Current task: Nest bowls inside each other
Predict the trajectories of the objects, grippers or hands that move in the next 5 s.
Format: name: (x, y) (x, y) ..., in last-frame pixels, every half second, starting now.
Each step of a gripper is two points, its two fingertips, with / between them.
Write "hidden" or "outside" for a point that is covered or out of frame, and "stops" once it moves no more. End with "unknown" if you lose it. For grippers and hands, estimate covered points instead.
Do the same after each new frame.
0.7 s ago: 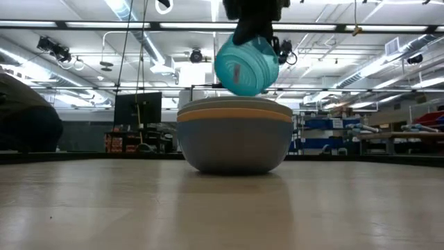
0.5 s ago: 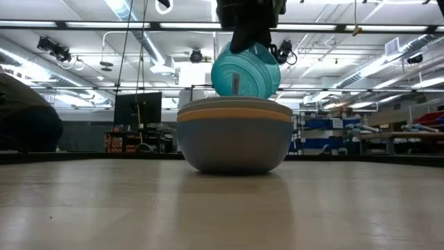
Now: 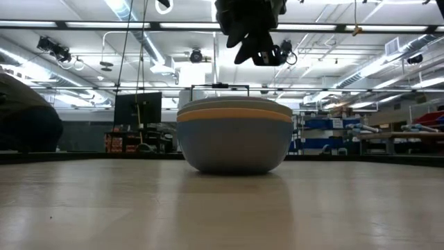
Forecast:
robot's left gripper: (169, 7)/outside (167, 9)/(179, 1) outside outside outside outside outside outside outside (66, 13)/outside (66, 10)/outside
robot's right gripper: (230, 46)/(236, 60) (234, 23)/(239, 32) outside outside outside outside outside outside outside/(357, 0) (349, 53)/(342, 62) (351, 57)/(344, 66)

